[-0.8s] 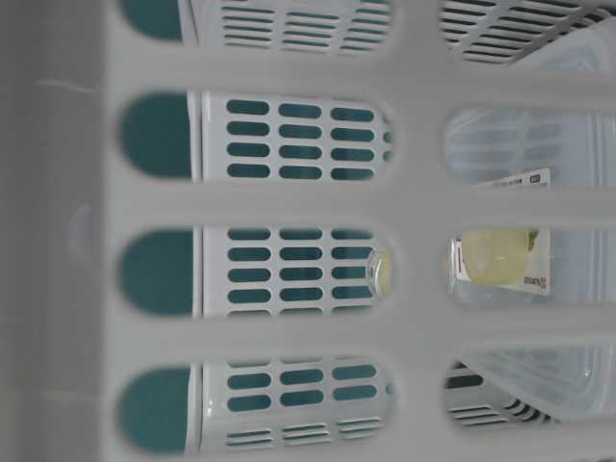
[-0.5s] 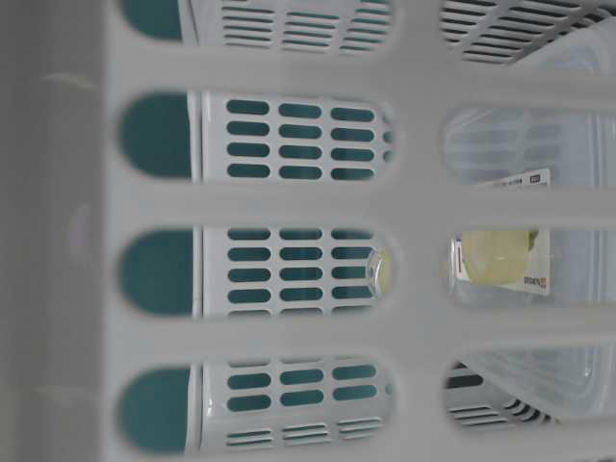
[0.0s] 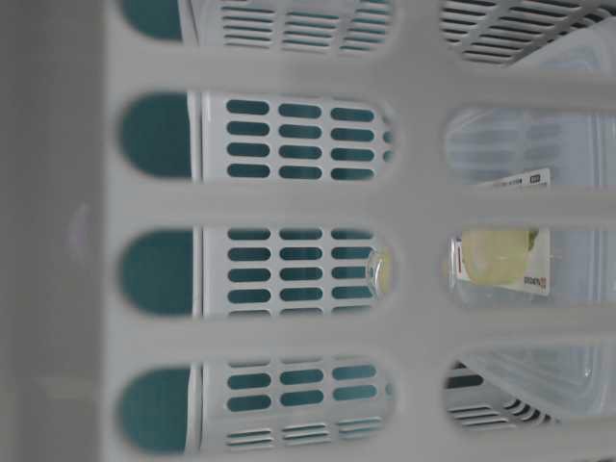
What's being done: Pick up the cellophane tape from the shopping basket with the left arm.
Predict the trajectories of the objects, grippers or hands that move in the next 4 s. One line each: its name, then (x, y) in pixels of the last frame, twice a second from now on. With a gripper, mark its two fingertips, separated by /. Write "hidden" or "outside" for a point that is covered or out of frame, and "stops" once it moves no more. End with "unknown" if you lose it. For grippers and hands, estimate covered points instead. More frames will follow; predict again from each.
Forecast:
yellowish cellophane tape roll: (495, 244) (495, 244) (495, 244) (495, 244) (485, 237) (415, 227) (111, 211) (98, 222) (101, 233)
black robot gripper: outside (186, 296)/(177, 287) (337, 257)/(312, 238) (512, 245)/(469, 237) (511, 241)/(474, 234) (443, 232)/(413, 226) (123, 209)/(102, 206) (107, 220)/(88, 217) (110, 231)/(91, 228)

